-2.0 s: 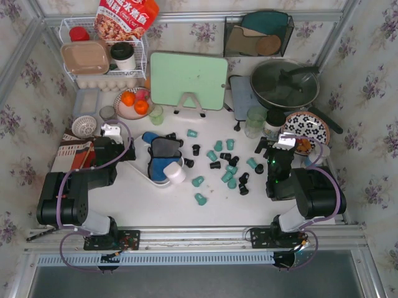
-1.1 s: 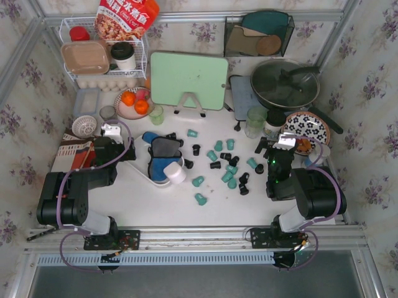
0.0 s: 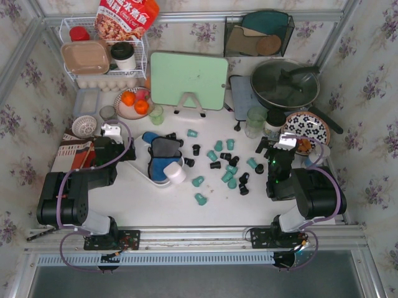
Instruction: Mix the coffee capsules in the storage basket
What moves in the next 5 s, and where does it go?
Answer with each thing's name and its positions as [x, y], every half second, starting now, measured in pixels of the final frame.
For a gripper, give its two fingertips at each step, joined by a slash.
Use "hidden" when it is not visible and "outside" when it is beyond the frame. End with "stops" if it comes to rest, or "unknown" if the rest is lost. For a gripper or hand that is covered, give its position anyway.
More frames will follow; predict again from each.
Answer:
robot's left gripper: [115, 148]/[134, 148] [110, 134]/[132, 133] [106, 144]/[125, 133] [134, 162]/[156, 162] [136, 169]/[157, 169] [133, 167]/[153, 167] [133, 167]/[154, 166] [134, 166]/[155, 165] stops
robot's right gripper: [264, 138]/[284, 142] [275, 127]/[297, 134] [268, 126]/[289, 133] [219, 141]/[238, 137] [182, 169]/[197, 156] [168, 188]/[180, 167] [166, 182]/[181, 165] [166, 182]/[181, 171] [164, 181]/[182, 169] [165, 182]/[179, 173] [166, 173]/[179, 165]

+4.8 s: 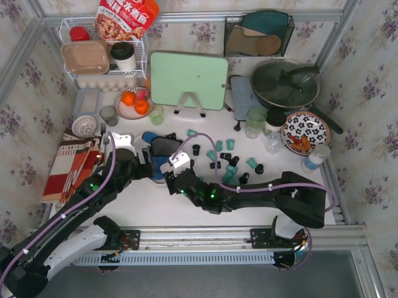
white plastic scoop: [169, 168] [181, 154] [193, 141] [205, 136] [205, 144] [203, 152] [207, 154] [202, 159] [196, 154] [190, 149] [119, 121]
robot's left gripper: [135, 165]/[155, 164] [137, 162]/[157, 161] [142, 152]/[162, 151] [170, 153]/[188, 161] [189, 159]/[194, 173] [193, 159]/[196, 172] [190, 156]/[193, 168] [191, 154]/[194, 166] [194, 161]/[195, 165] [189, 157]/[190, 160] [129, 147]/[132, 147]
robot's right gripper: [166, 178]/[178, 171] [173, 167]/[187, 160] [190, 150]/[204, 143] [207, 142]/[221, 137] [205, 152]/[217, 146] [205, 162]/[217, 155] [209, 164]/[221, 158] [206, 169]/[218, 162] [204, 170]/[214, 163] [207, 163]/[223, 154] [216, 156]/[235, 147]

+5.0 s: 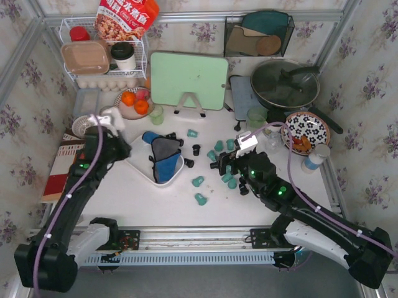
white plastic scoop: [114, 120] [76, 165] [74, 169] stops
blue and grey oven mitt: [164, 156] [164, 156] [164, 156] [164, 156] [164, 156] [164, 156] [164, 156] [165, 156] [169, 159] [173, 163] [183, 166]
robot's left gripper: [128, 148]/[130, 147] [94, 171]/[95, 168] [82, 172]/[88, 161] [99, 160]/[110, 150] [145, 145]/[160, 148] [167, 155]/[179, 163] [168, 158]/[176, 165] [172, 157]/[172, 157] [166, 144]/[166, 144] [174, 152]/[174, 152] [175, 155]/[175, 155]
robot's right gripper: [216, 156]/[235, 147] [218, 156]/[240, 147] [219, 154]/[241, 147] [218, 155]/[240, 148] [219, 156]/[241, 150] [221, 154]/[243, 149] [221, 155]/[243, 150] [220, 154]/[242, 149] [212, 166]/[231, 153] [189, 157]/[203, 135] [180, 156]/[183, 148]

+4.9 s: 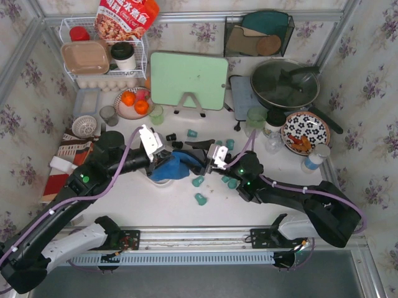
blue and grey oven mitt: [177, 165] [219, 168] [262, 170] [295, 172] [309, 175] [313, 187] stops
robot's left gripper: [175, 155]/[175, 155] [165, 139]/[175, 152] [146, 131]/[161, 142] [144, 132]/[160, 143] [145, 133]/[160, 143] [145, 133]/[160, 143] [145, 133]/[161, 142] [145, 131]/[161, 140] [139, 133]/[162, 139] [121, 167]/[144, 164] [130, 176]/[150, 170]
robot's right gripper: [178, 159]/[185, 142] [194, 140]/[194, 140] [273, 149]/[273, 149] [301, 163]/[301, 163] [314, 169]/[314, 169] [316, 164]/[327, 183] [314, 147]/[330, 168] [279, 129]/[303, 137] [261, 123]/[283, 128] [242, 146]/[257, 146] [233, 142]/[251, 140]

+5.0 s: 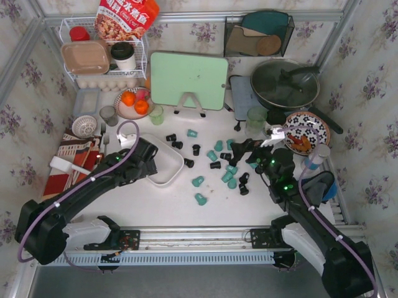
white storage basket: [154, 160] [154, 160] [156, 161] [154, 151] [145, 145] [141, 142] [139, 144] stops
robot's left gripper: [130, 176]/[150, 170] [139, 177]/[149, 173] [138, 175]/[142, 173] [134, 155]/[134, 155] [120, 146]/[120, 146] [125, 144]/[125, 144] [123, 148]/[123, 148] [116, 143]/[128, 141] [123, 121]/[137, 123] [140, 134]/[155, 140] [141, 133]/[156, 139]
robot's right gripper: [231, 143]/[250, 140] [221, 149]/[241, 143] [213, 156]/[232, 147] [214, 156]/[234, 147] [214, 156]/[234, 147] [214, 156]/[234, 147] [214, 157]/[234, 148] [214, 157]/[234, 148] [209, 159]/[228, 150] [194, 171]/[209, 162] [190, 180]/[201, 173]

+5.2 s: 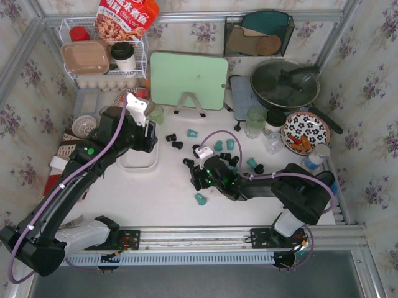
teal coffee capsule: [198, 181] hidden [195, 164] [198, 166] [202, 169] [195, 169] [191, 166] [186, 162] [170, 151] [158, 153] [146, 154]
robot's left gripper: [142, 133]/[157, 139] [143, 134]/[158, 139] [149, 137]/[163, 142] [160, 141]/[171, 146] [176, 149]/[184, 153] [189, 158]/[194, 162] [191, 160]/[196, 163] [192, 160]/[195, 162] [163, 142]/[168, 144] [140, 145]/[145, 145] [133, 143]/[143, 142]
robot's right gripper: [191, 181]/[201, 173] [192, 184]/[202, 176] [192, 174]/[200, 167] [198, 164]/[205, 156] [197, 177]/[203, 167] [192, 174]/[198, 164] [188, 170]/[194, 160] [186, 168]/[193, 157] [198, 166]/[212, 152] [197, 185]/[209, 177] [199, 197]/[208, 189]

